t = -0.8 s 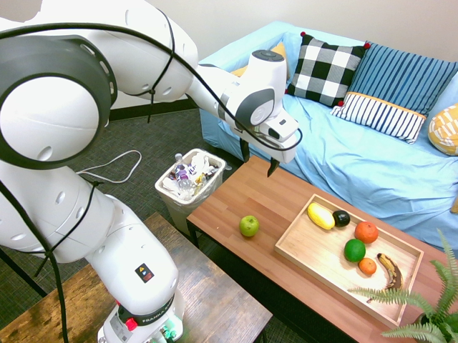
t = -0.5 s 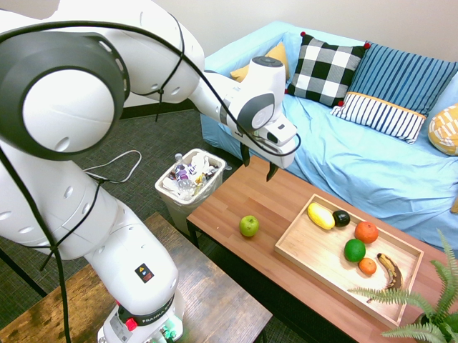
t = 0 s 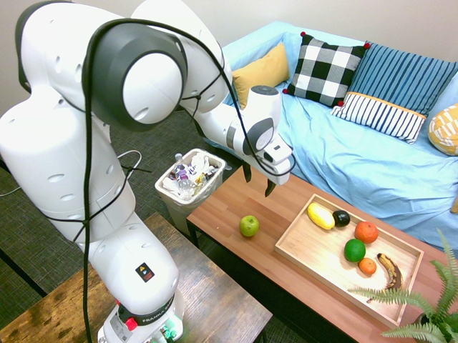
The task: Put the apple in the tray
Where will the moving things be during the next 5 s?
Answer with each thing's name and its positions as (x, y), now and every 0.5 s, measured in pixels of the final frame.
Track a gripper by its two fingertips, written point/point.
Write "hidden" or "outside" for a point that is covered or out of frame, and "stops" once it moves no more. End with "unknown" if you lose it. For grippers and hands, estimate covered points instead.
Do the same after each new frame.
green apple: (249, 226) (249, 226) (249, 226) (249, 226) (249, 226) (250, 227) (258, 216) (284, 226) (311, 236) (320, 247) (320, 248)
gripper: (267, 193)/(251, 180) (262, 212)/(248, 199) (261, 223)/(247, 209) (258, 229)/(245, 214) (255, 232)/(242, 218) (254, 233)/(242, 219) (260, 223)/(250, 212) (283, 206)/(272, 193) (315, 240)/(305, 225) (322, 257)/(315, 241) (320, 254)/(314, 238)

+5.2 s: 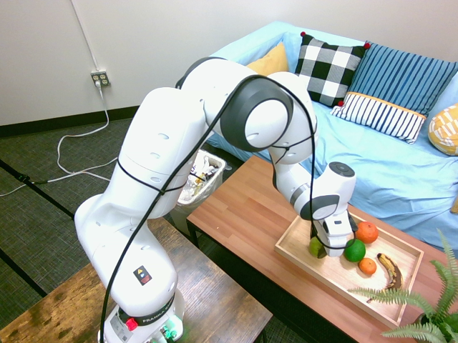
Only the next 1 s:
gripper: (319, 254)/(313, 238) (316, 252)/(310, 237) (326, 248)/(317, 228)

